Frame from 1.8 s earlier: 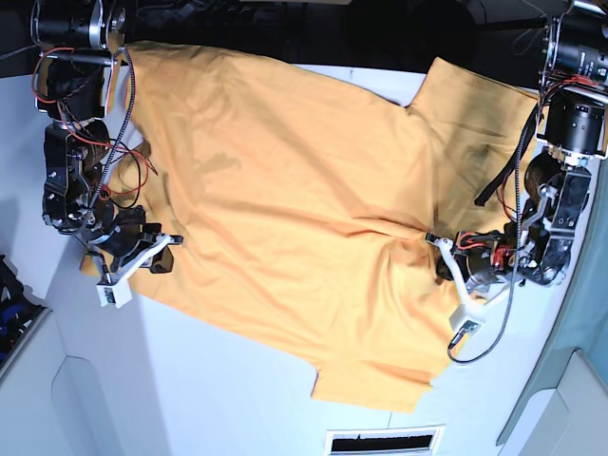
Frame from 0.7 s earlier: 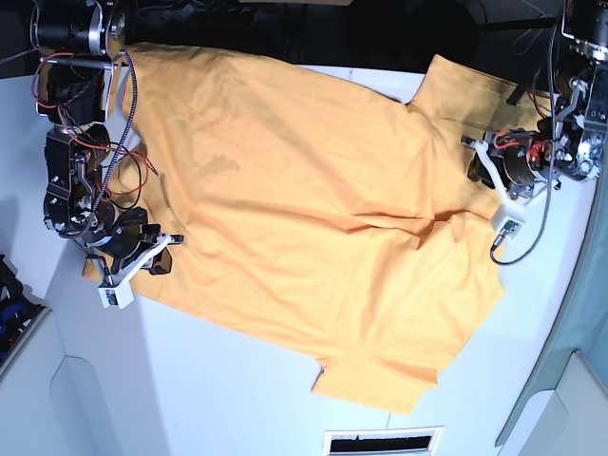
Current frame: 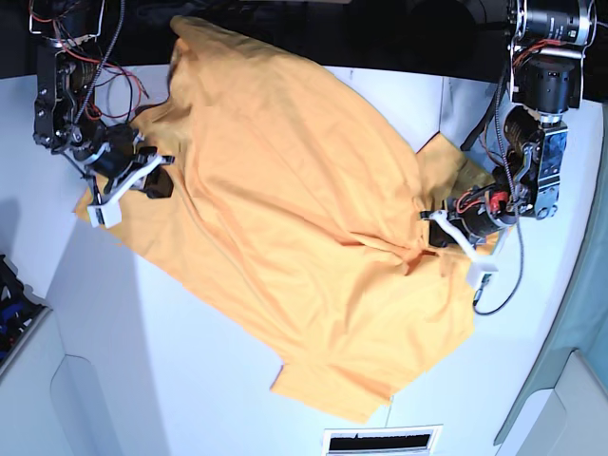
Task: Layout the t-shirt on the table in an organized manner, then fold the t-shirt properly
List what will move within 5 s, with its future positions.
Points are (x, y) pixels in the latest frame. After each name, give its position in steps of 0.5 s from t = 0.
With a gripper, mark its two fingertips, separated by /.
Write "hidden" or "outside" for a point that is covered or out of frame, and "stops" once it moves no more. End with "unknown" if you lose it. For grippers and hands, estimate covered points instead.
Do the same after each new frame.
orange t-shirt: (298, 217) (287, 230) (289, 232) (289, 237) (292, 227) (296, 221) (292, 222) (297, 229) (308, 241) stops
robot's left gripper: (413, 216)/(412, 216) (387, 258)/(386, 258) (383, 234)/(381, 233) (332, 177)/(331, 177) (378, 263)/(377, 263) (362, 309)/(361, 309) (348, 212)/(347, 211) (363, 216)/(362, 215) (392, 282)/(391, 282) (420, 315)/(419, 314) (410, 203)/(409, 202)
robot's right gripper: (173, 197)/(172, 197) (197, 227)/(196, 227) (215, 302)/(215, 302) (229, 269)/(229, 269) (201, 209)/(201, 209) (210, 243)/(210, 243) (191, 307)/(191, 307) (180, 258)/(180, 258) (239, 180)/(239, 181) (205, 268)/(205, 268) (214, 298)/(214, 298)

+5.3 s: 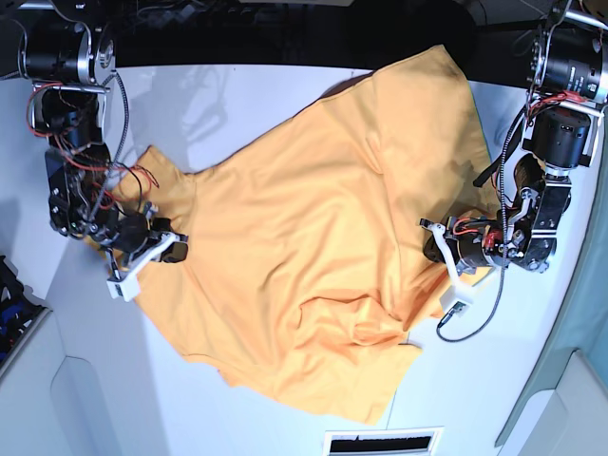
orange t-shirt: (313, 239) (308, 234) (303, 228) (298, 222) (299, 223) (299, 225) (291, 228) (285, 231) stops
robot's left gripper: (428, 235)/(427, 234) (422, 281)/(422, 280) (429, 296)/(428, 295) (476, 260)/(475, 258) (456, 205)/(454, 204) (448, 228)/(446, 227) (445, 228)/(443, 227) (487, 218)/(476, 212) (510, 183)/(493, 174) (526, 171)/(505, 166) (539, 150)/(519, 146)
robot's right gripper: (187, 253)/(187, 253) (200, 173)/(200, 173) (188, 188)/(188, 188) (113, 195)/(113, 195) (186, 226)/(186, 226) (158, 230)/(158, 230) (116, 235)/(116, 235) (38, 237)/(38, 237) (55, 117)/(41, 111) (111, 108)/(93, 106) (158, 112)/(141, 108)

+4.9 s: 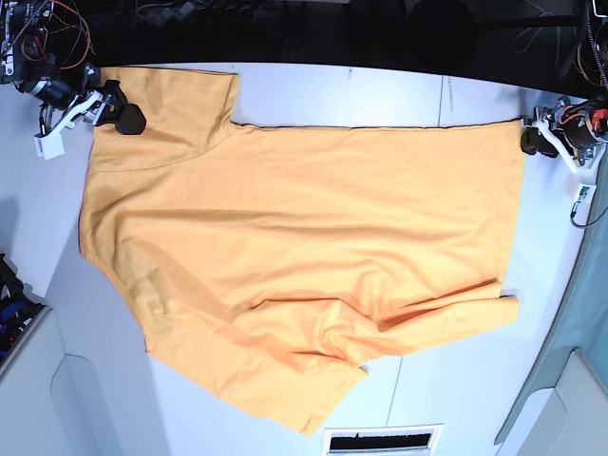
orange t-shirt: (285, 231) (285, 231) (283, 228) (280, 221) (278, 231) (285, 256) (289, 268) (289, 268) (291, 267) (280, 240) (264, 205)
robot's left gripper: (536, 154)/(516, 151) (514, 145)/(495, 141) (447, 120)/(446, 119) (489, 122)/(487, 121) (496, 166)/(494, 165) (486, 218)/(484, 217) (492, 216)/(474, 210) (508, 222)/(485, 217) (501, 209)/(481, 208) (492, 189)/(490, 189) (478, 143)/(475, 141)
robot's right gripper: (151, 110)/(134, 106) (162, 112)/(145, 108) (156, 103)/(152, 102) (115, 97)/(115, 97) (87, 156)/(86, 156) (115, 238)/(115, 238) (127, 255)/(103, 249) (66, 245)/(47, 230) (125, 232)/(107, 218) (103, 197)/(101, 196) (71, 138)/(70, 137)

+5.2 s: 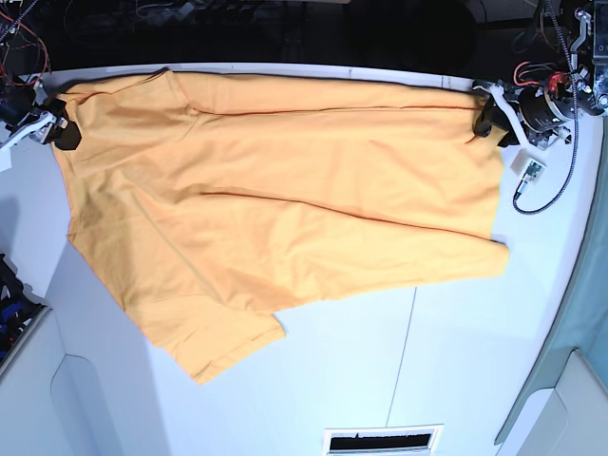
orange t-shirt: (258, 196) (258, 196) (258, 196) (258, 196) (260, 203) (262, 211) (256, 183) (252, 166) stops
robot's left gripper: (488, 144)/(469, 134) (527, 215)/(507, 208) (512, 274)/(489, 270) (506, 268)/(484, 267) (475, 263)/(473, 263) (489, 299)/(486, 298) (488, 232)/(486, 230) (480, 210)/(478, 208) (479, 208)/(477, 207) stops
robot's right gripper: (75, 151)/(60, 145) (35, 231)/(20, 223) (68, 306)/(49, 299) (91, 275)/(72, 269) (108, 267)/(103, 265) (86, 299)/(85, 299) (59, 217)/(58, 217) (53, 240)/(29, 232) (99, 274)/(72, 267) (153, 275)/(130, 271) (124, 294)/(123, 294)

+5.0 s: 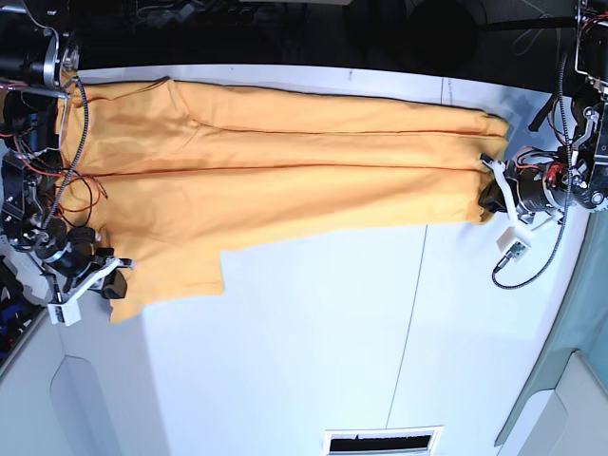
orange t-shirt: (249, 166) (259, 153) (266, 145) (266, 145) (267, 144) (267, 143) (265, 143) (263, 146) (251, 152) (224, 159) (198, 166)
robot's left gripper: (477, 205)/(474, 203) (479, 206)/(476, 204) (485, 182)/(471, 171) (530, 217)/(509, 209) (492, 175)/(467, 169) (490, 153)/(464, 149) (453, 146)/(433, 139) (458, 158)/(455, 157) (392, 173)/(389, 171) (293, 187)/(289, 184) (226, 194)/(222, 191)
robot's right gripper: (124, 294)/(123, 294) (60, 222)/(58, 222) (99, 140)/(77, 136) (51, 183)/(28, 178) (119, 154)/(95, 151) stops

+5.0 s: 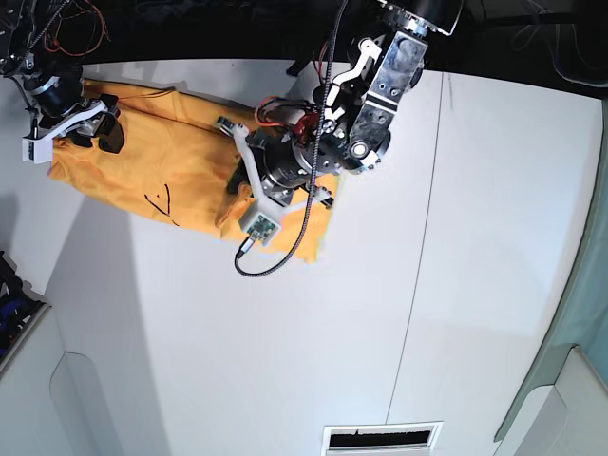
orange t-shirt: (198, 166) (195, 166) (190, 165) (190, 165) (173, 164) (150, 163) (184, 183) (207, 185) (207, 188) (210, 191) (215, 190)
robot's left gripper: (226, 194)/(222, 191) (204, 202)/(179, 181) (193, 220)/(167, 197) (193, 224)/(167, 201) (203, 245)/(174, 224) (316, 230)/(288, 215) (304, 184)/(277, 172) (326, 189)/(299, 179) (334, 245)/(333, 245) (201, 159)/(200, 158) (271, 191)/(270, 190)
robot's right gripper: (120, 157)/(97, 152) (97, 178)/(75, 172) (50, 169)/(24, 161) (63, 150)/(41, 137) (75, 144)/(73, 143) (24, 163)/(22, 162) (144, 221)/(142, 221) (296, 204)/(260, 216) (160, 315)/(160, 315) (174, 268)/(174, 268) (166, 230)/(166, 230)

